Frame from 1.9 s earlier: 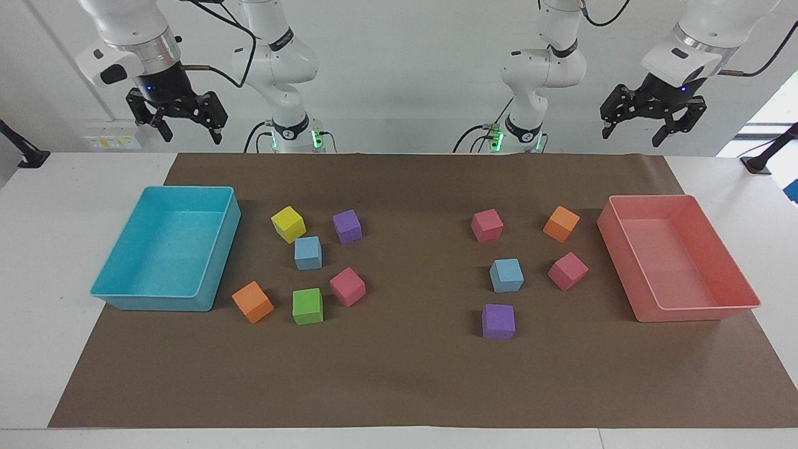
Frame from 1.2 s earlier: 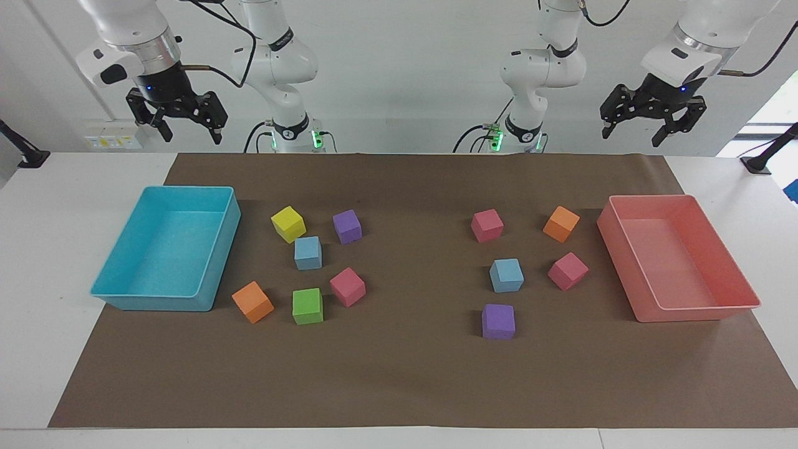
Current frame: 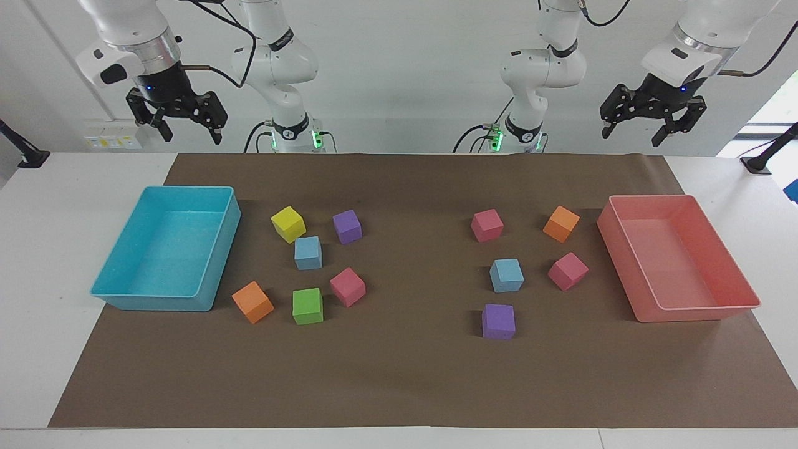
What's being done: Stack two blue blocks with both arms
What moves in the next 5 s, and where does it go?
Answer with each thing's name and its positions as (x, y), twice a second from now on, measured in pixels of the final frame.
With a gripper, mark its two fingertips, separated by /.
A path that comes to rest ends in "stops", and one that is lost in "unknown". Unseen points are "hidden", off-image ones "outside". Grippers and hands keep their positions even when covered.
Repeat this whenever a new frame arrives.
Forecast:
robot's right gripper: (171, 138)/(216, 141) (171, 138)/(216, 141) (171, 138)/(216, 141) (171, 138)/(216, 141) (171, 138)/(216, 141) (171, 138)/(217, 141) (183, 144)/(228, 144) (209, 173)/(252, 171) (244, 214)/(286, 211) (284, 248)/(322, 245) (288, 252)/(322, 251)

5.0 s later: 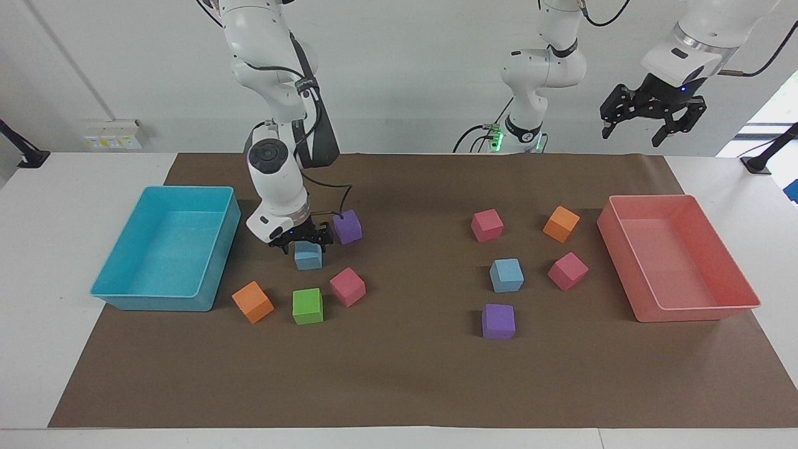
light blue block: (308, 253) (308, 253) (308, 253) (306, 254) (305, 254) (302, 247) (306, 231) (350, 235) (394, 245) (416, 252) (419, 256)
robot's right gripper: (288, 252)/(322, 251) (288, 253)/(322, 252) (289, 255)/(322, 254) (290, 255)/(323, 255) (297, 257)/(318, 257) (293, 249)/(315, 249) (290, 232)/(314, 232) (341, 233)/(363, 235) (385, 246)/(407, 248) (407, 255)/(428, 257) (407, 259)/(428, 259)

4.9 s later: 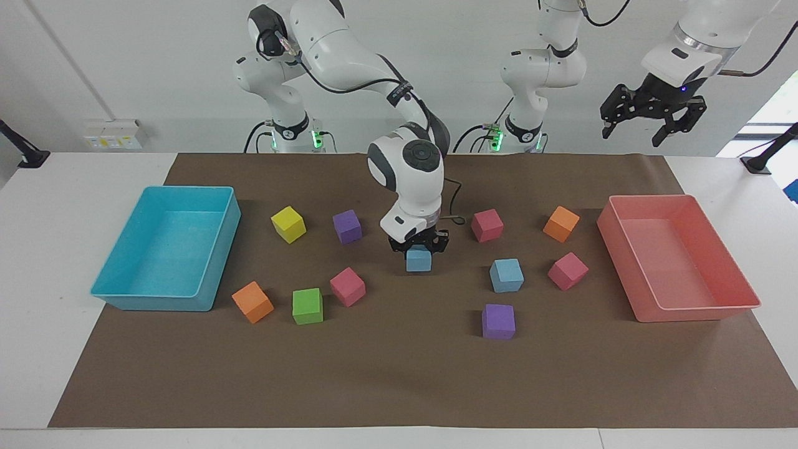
robot's left gripper: (609, 135)/(655, 142) (609, 136)/(656, 141) (610, 136)/(656, 141) (611, 136)/(658, 141) (613, 138)/(659, 142) (604, 154)/(649, 158) (562, 191)/(607, 196) (535, 227)/(576, 229) (508, 252)/(545, 251) (500, 267)/(536, 266) (494, 273)/(529, 271)
robot's right gripper: (407, 258)/(428, 259) (407, 262)/(428, 263) (407, 262)/(427, 262) (405, 261)/(428, 262) (405, 254)/(440, 254) (371, 258)/(409, 258) (358, 256)/(392, 249) (361, 255)/(387, 248) (378, 254)/(380, 254) stops

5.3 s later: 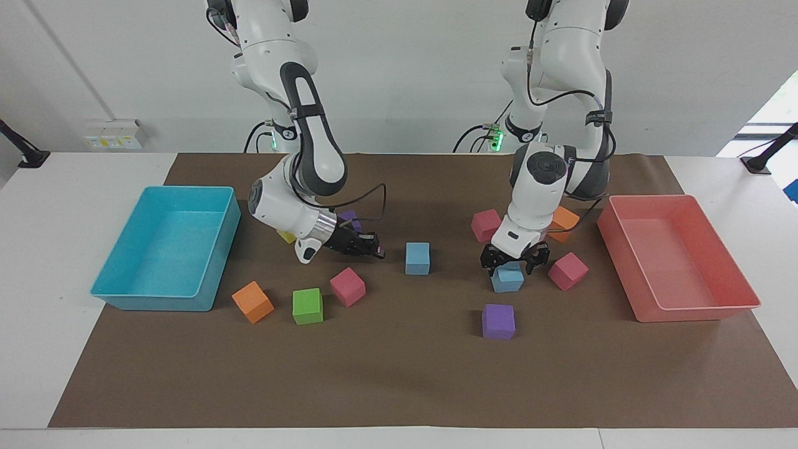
light blue block: (506, 276) (506, 276) (507, 276) (508, 276) (500, 274) (478, 266) (446, 255) (429, 254) (419, 251) stops
robot's left gripper: (492, 275)/(527, 273) (491, 278)/(525, 276) (490, 279)/(523, 277) (495, 281)/(516, 279) (495, 281)/(516, 280) (465, 268)/(487, 267) (432, 258)/(454, 258) (413, 255)/(435, 255) stops

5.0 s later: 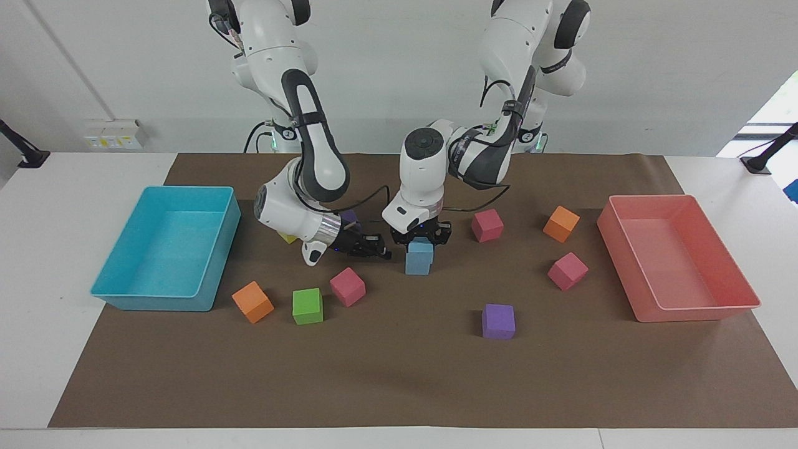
robot's left gripper: (409, 251)/(431, 251) (409, 250)/(430, 250) (408, 251)/(430, 251) (407, 250)/(429, 250) (407, 250)/(428, 250) (407, 251)/(428, 251) (408, 251)/(429, 251) (407, 251)/(430, 251) (403, 247)/(438, 247) (421, 228)/(458, 227) (473, 227)/(512, 227)

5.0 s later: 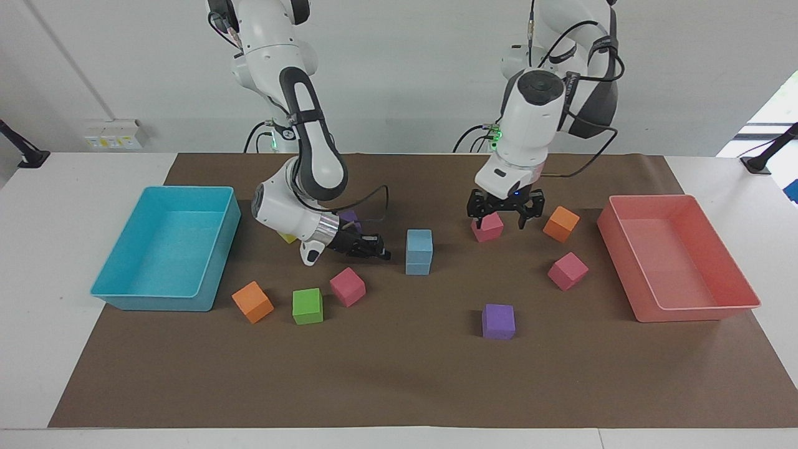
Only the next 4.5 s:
robot's left gripper: (481, 227)/(520, 227) (555, 196)/(597, 198) (595, 148)/(641, 153) (607, 136)/(654, 142) (609, 129)/(656, 135) (613, 128)/(659, 133) stops
robot's right gripper: (388, 258)/(389, 258) (381, 257)/(393, 253) (368, 252)/(390, 247) (333, 248)/(362, 241) (282, 245)/(318, 238) (245, 219)/(286, 219) (215, 182)/(258, 184) (184, 156)/(227, 161) (175, 149)/(221, 149) (172, 142)/(217, 143)

